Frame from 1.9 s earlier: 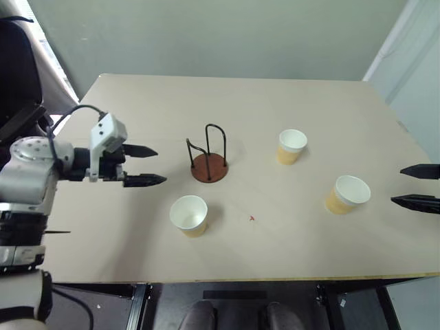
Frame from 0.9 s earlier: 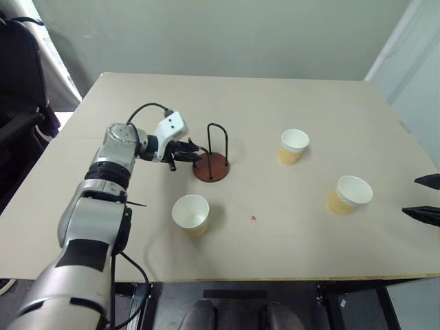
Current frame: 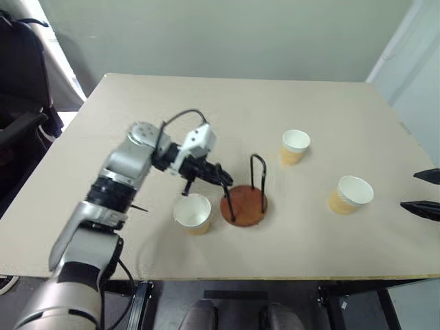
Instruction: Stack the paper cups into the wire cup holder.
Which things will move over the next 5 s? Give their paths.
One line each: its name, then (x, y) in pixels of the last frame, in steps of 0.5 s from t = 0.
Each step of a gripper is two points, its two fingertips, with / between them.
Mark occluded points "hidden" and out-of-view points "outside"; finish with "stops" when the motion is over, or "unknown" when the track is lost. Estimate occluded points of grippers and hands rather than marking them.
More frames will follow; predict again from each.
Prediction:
wire cup holder with wooden base: (243, 194) (257, 211) (259, 213) (258, 214) (256, 214) (253, 214) (252, 214) (252, 214) (250, 214) (247, 214) (246, 214)
yellow and white paper cup: (351, 195) (351, 195) (351, 195) (350, 195) (349, 195) (346, 194) (345, 193) (346, 196) (323, 190) (272, 184) (253, 198)
yellow and white paper cup: (295, 147) (295, 147) (295, 147) (294, 147) (292, 147) (289, 146) (288, 146) (288, 146) (286, 146) (283, 145) (282, 145)
yellow and white paper cup: (193, 214) (195, 214) (198, 211) (194, 212) (188, 215) (183, 215) (182, 215) (182, 215) (180, 216) (176, 216) (175, 217)
left gripper: (232, 181)/(231, 184) (247, 196)/(245, 200) (254, 187)/(245, 208) (229, 164)/(223, 193) (197, 139)/(197, 172) (173, 149)/(177, 180) (152, 166)/(160, 196) (148, 165)/(156, 196) (149, 168)/(157, 198) (150, 173)/(158, 202) (149, 172)/(158, 202)
right gripper: (413, 175)/(400, 204) (409, 179)/(397, 207) (405, 181)/(393, 209) (390, 182)/(379, 209) (374, 182)/(362, 208) (358, 184)/(348, 210) (336, 186)/(327, 211) (343, 195)/(335, 207) (326, 192)/(319, 203) (279, 188)/(274, 202) (260, 190)/(265, 212)

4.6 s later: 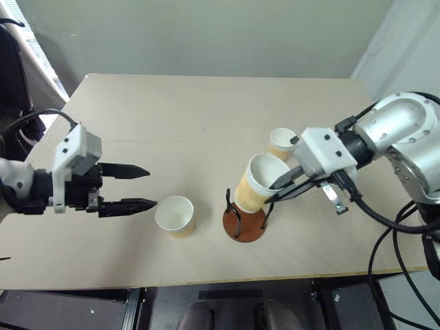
yellow and white paper cup: (261, 183) (250, 202) (246, 210) (247, 210) (248, 210) (248, 210) (249, 212) (242, 210) stops
yellow and white paper cup: (282, 145) (282, 145) (282, 145) (282, 145) (283, 145) (281, 140) (275, 120) (251, 179) (247, 184) (243, 204) (243, 204)
left gripper: (151, 174)/(158, 203) (149, 172)/(158, 202) (148, 172)/(158, 202) (149, 173)/(158, 204) (147, 172)/(157, 204) (145, 172)/(157, 203) (145, 169)/(157, 200) (153, 172)/(162, 204) (153, 176)/(160, 209) (152, 179)/(159, 211) (166, 178)/(169, 206)
right gripper: (269, 188)/(265, 202) (258, 191)/(265, 214) (277, 155)/(282, 182) (287, 133)/(288, 160) (279, 138)/(279, 158) (279, 143)/(277, 149) (289, 120)/(283, 131) (265, 179)/(263, 192) (258, 186)/(256, 197) (250, 182)/(263, 204) (288, 174)/(302, 214)

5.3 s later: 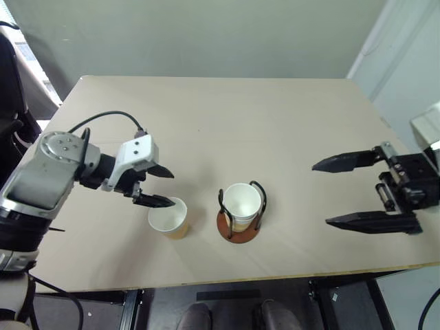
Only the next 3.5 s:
wire cup holder with wooden base: (241, 214) (241, 214) (244, 214) (248, 214) stops
yellow and white paper cup: (242, 210) (242, 210) (245, 211) (250, 211) stops
yellow and white paper cup: (243, 204) (244, 204) (247, 204) (251, 204) stops
yellow and white paper cup: (170, 217) (170, 216) (185, 185) (219, 172) (251, 184) (250, 190) (252, 198) (253, 200)
left gripper: (175, 177)/(175, 204) (177, 188)/(178, 204) (191, 164)/(192, 170) (228, 149)/(230, 156) (267, 159)/(267, 167) (269, 169)/(264, 176) (260, 150)/(246, 178) (172, 156)/(166, 185)
right gripper: (311, 168)/(325, 221) (317, 169)/(318, 215) (323, 165)/(322, 212) (329, 163)/(326, 210) (333, 165)/(329, 212) (333, 170)/(328, 217) (339, 172)/(333, 217) (395, 174)/(390, 208)

